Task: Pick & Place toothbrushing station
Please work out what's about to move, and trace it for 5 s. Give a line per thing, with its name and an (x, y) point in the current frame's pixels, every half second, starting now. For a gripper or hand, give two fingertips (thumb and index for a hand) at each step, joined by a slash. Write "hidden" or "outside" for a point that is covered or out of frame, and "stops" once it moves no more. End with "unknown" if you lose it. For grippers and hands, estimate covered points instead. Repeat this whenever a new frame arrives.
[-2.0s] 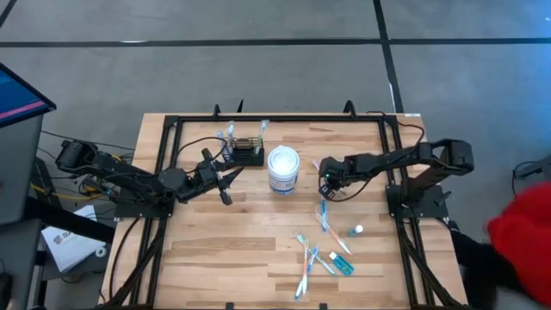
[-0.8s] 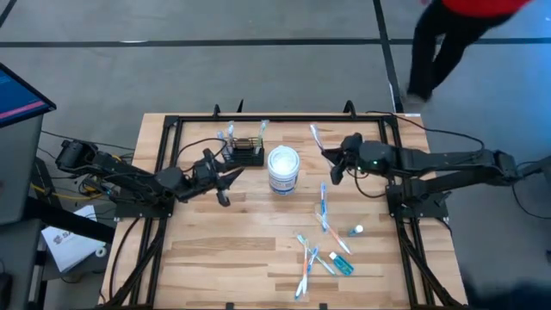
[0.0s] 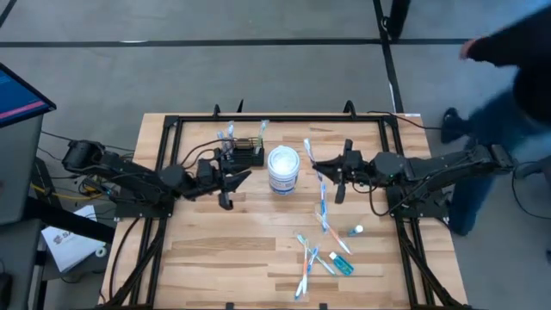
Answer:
pink and white toothbrush: (313, 159) (313, 164) (313, 164) (313, 164) (313, 164) (312, 165) (310, 165) (308, 165) (301, 163) (286, 158) (272, 153)
human hand: (463, 47)/(461, 59) (461, 31)/(454, 45) outside outside outside outside outside outside outside outside outside
robot's left gripper: (251, 166)/(252, 170) (281, 159)/(282, 164) (297, 157)/(297, 162) (301, 152)/(302, 161) (307, 150)/(308, 159) (307, 152)/(308, 160) (309, 153)/(309, 161) (309, 154)/(310, 161) (310, 160)/(310, 161) (307, 160)/(307, 160) (279, 150)/(279, 150)

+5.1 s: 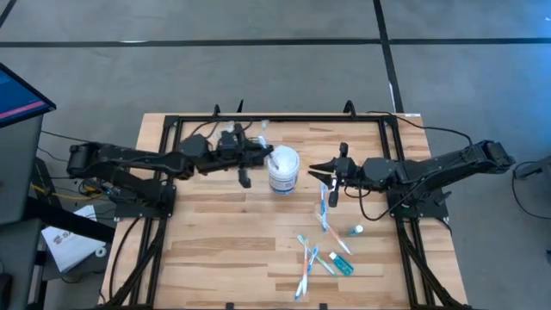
pink and white toothbrush: (269, 152) (264, 145) (260, 138) (257, 135) (254, 136) (253, 138) (255, 142) (256, 145) stops
robot's left gripper: (273, 147)/(273, 148) (261, 137)/(261, 138) (264, 132)/(264, 133) (262, 127)/(263, 128) (258, 127)/(259, 128) (258, 132)/(259, 132) (262, 137)/(263, 138) stops

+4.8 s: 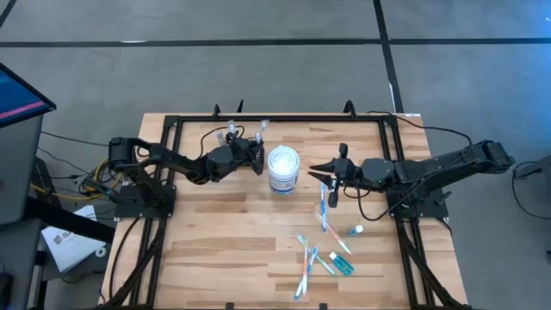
robot's left gripper: (262, 141)/(263, 142) (261, 139)/(264, 142) (260, 135)/(263, 138) (259, 135)/(262, 139) (258, 135)/(261, 138) (258, 135)/(261, 138) (257, 134)/(263, 139) (254, 130)/(259, 135) (257, 138)/(262, 144) (259, 144)/(264, 150) (260, 146)/(264, 152)
robot's right gripper: (308, 172)/(309, 168) (308, 172)/(309, 168) (309, 172)/(310, 168) (309, 172)/(310, 168) (309, 172)/(310, 168) (309, 172)/(310, 168) (309, 172)/(310, 168) (309, 173)/(310, 169) (316, 179)/(317, 176) (320, 187)/(321, 185) (324, 191)/(326, 189)

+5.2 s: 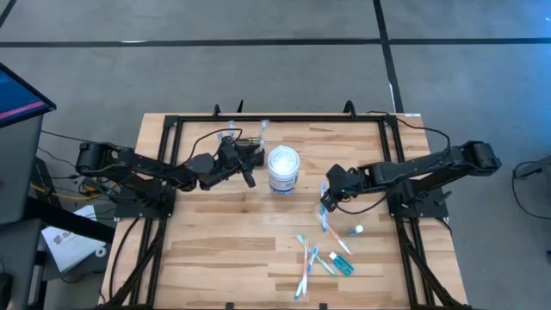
blue and white toothbrush: (324, 207) (324, 207) (324, 207) (324, 207) (324, 207) (324, 206) (322, 201) (320, 185) (315, 180) (306, 178) (302, 178)
robot's left gripper: (260, 145)/(264, 151) (260, 146)/(264, 151) (260, 146)/(264, 152) (260, 146)/(264, 152) (260, 146)/(264, 152) (260, 146)/(264, 152) (260, 146)/(264, 152) (261, 147)/(264, 153) (266, 155)/(268, 161) (268, 162)/(269, 169) (268, 166)/(268, 173)
robot's right gripper: (325, 192)/(327, 190) (328, 194)/(331, 190) (323, 197)/(330, 190) (320, 200)/(326, 193) (322, 198)/(325, 195) (323, 196)/(323, 196) (316, 189)/(316, 189) (317, 175)/(317, 175) (312, 175)/(312, 175) (305, 173)/(305, 173) (300, 174)/(300, 174)

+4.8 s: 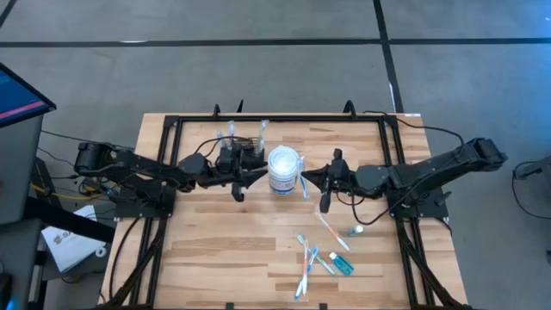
blue and white toothbrush: (302, 177) (301, 178) (300, 178) (300, 178) (300, 178) (300, 178) (295, 179) (285, 178) (270, 171) (256, 162) (250, 151)
robot's left gripper: (268, 164)/(268, 171) (268, 168)/(268, 175) (286, 171)/(286, 178) (297, 173)/(297, 181) (299, 174)/(299, 178) (299, 176)/(299, 177) (296, 177)/(296, 177) (286, 176)/(286, 177) (276, 170)/(277, 170) (250, 156)/(250, 156) (250, 143)/(250, 144)

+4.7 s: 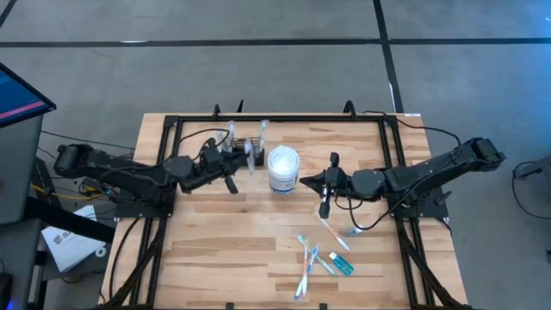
blue and white toothbrush: (250, 157) (251, 147) (252, 137) (255, 137) (256, 139) (257, 142) stops
robot's left gripper: (249, 152)/(249, 152) (252, 139)/(252, 139) (252, 132)/(252, 133) (255, 133)/(256, 133) (256, 134)/(256, 135) (257, 137)/(258, 138) (258, 141)/(259, 141) (258, 141)/(259, 142) (257, 140)/(260, 142) (258, 138)/(261, 140) (256, 136)/(258, 138)

